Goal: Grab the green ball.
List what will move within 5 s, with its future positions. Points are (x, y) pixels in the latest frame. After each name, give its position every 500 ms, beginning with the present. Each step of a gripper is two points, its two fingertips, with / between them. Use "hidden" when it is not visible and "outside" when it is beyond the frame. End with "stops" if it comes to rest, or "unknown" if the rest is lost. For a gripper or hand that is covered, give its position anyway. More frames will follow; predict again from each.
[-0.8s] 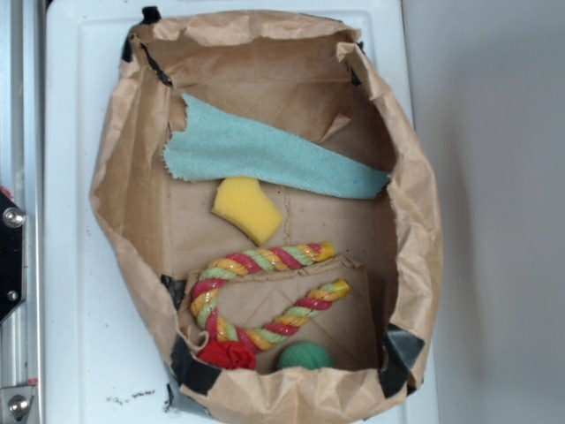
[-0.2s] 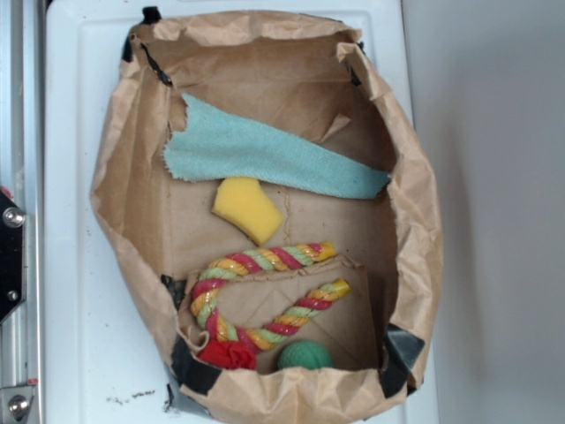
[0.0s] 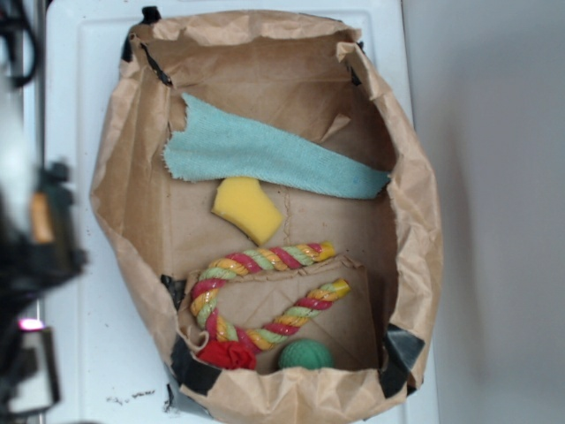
black robot gripper: outside outside (239, 275)/(241, 192) (275, 277)/(281, 196) (293, 278)/(316, 206) (282, 285)/(333, 226) (278, 312)/(313, 249) (295, 328)/(312, 262) (289, 337)/(303, 271) (287, 341)/(300, 275) (287, 342)/(300, 276)

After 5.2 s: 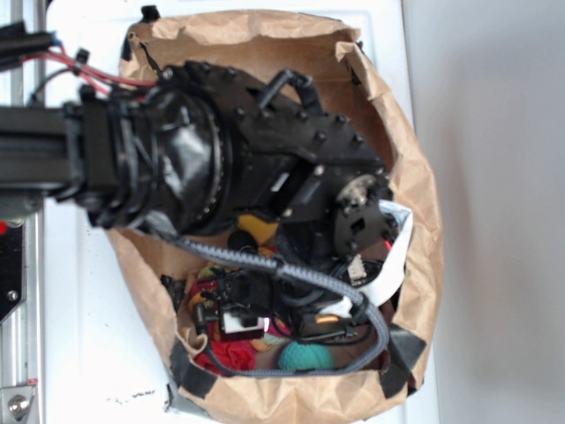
green ball: (305, 365) (304, 368) (302, 371) (288, 369) (290, 372) (293, 376) hidden hidden hidden hidden hidden
black robot gripper: (287, 342)/(300, 276) (297, 367)/(309, 303) (291, 384)/(307, 322) (281, 389)/(297, 336) (284, 393)/(298, 344) (286, 397)/(299, 353) (259, 374)/(278, 333) (210, 346)/(240, 309) (250, 315)/(295, 294) (282, 290)/(339, 290) (282, 287)/(343, 287)

